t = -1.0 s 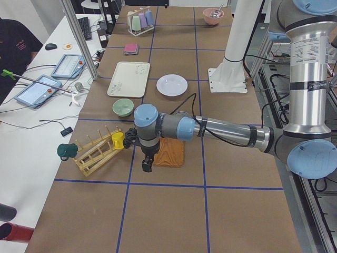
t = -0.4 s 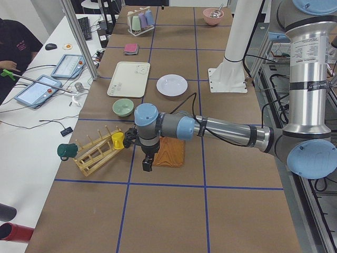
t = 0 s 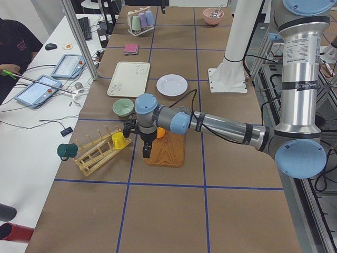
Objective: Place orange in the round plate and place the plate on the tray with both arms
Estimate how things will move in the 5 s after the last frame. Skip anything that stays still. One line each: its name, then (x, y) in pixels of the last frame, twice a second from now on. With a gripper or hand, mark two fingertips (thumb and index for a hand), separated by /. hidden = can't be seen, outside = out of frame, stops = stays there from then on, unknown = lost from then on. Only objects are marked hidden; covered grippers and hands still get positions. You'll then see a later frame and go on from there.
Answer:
orange: (159, 132) (159, 132) (159, 132) (159, 132) (159, 132) (159, 131) (159, 130) (158, 120) (157, 98) (162, 94) (168, 91)
left gripper: (146, 157)/(147, 158) (148, 140)/(148, 142) (150, 135)/(150, 137) (152, 130)/(152, 132) (152, 132)/(152, 135) (154, 131)/(154, 135) (158, 129)/(158, 135) (159, 119)/(160, 125) (159, 96)/(160, 103) (164, 92)/(164, 97) (168, 87)/(169, 92)
right gripper: (163, 13)/(164, 14) (162, 16)/(163, 16) (163, 23)/(164, 24) (164, 31)/(165, 32) (166, 34)/(166, 35) (167, 35)/(167, 36) (167, 37)/(168, 38) (170, 44)/(170, 45) (174, 58)/(174, 60) (173, 64)/(174, 66) (173, 70)/(173, 72)
person's hand: (19, 68)/(20, 74) (6, 49)/(11, 55) (5, 49)/(9, 55) (4, 49)/(8, 55) (3, 49)/(6, 56) (2, 50)/(5, 57) (1, 52)/(4, 59) stops

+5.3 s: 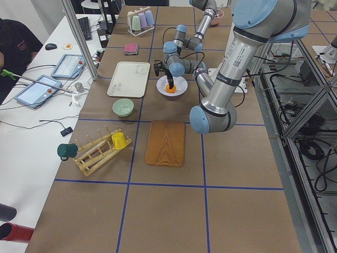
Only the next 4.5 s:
orange: (171, 89) (170, 89) (170, 90) hidden hidden hidden hidden (126, 77) hidden (136, 75)
white round plate: (172, 85) (172, 87) (172, 90) (163, 84) (152, 76) (141, 68) (138, 71) (134, 74) stops
left gripper: (171, 84)/(171, 89) (164, 87)/(165, 93) (158, 91)/(158, 96) (152, 98)/(152, 103) (145, 107)/(146, 111) (139, 115)/(141, 118) (138, 115)/(140, 118) (138, 116)/(140, 119) (137, 123)/(140, 125) (138, 144)/(142, 145)
right gripper: (173, 73)/(173, 76) (172, 76)/(172, 78) (172, 78)/(172, 81) (165, 73)/(165, 76) (156, 66)/(156, 68) (147, 59)/(148, 62) (145, 62)/(145, 64) (142, 64)/(143, 67) (143, 41)/(144, 42) (145, 21)/(146, 21)
person's hand: (1, 53)/(3, 60) (2, 50)/(5, 56) (3, 47)/(6, 53) (3, 45)/(7, 52) (3, 45)/(7, 51) (3, 44)/(7, 51) (3, 45)/(8, 51) (4, 45)/(8, 52) (5, 50)/(9, 57) (9, 64)/(12, 72)

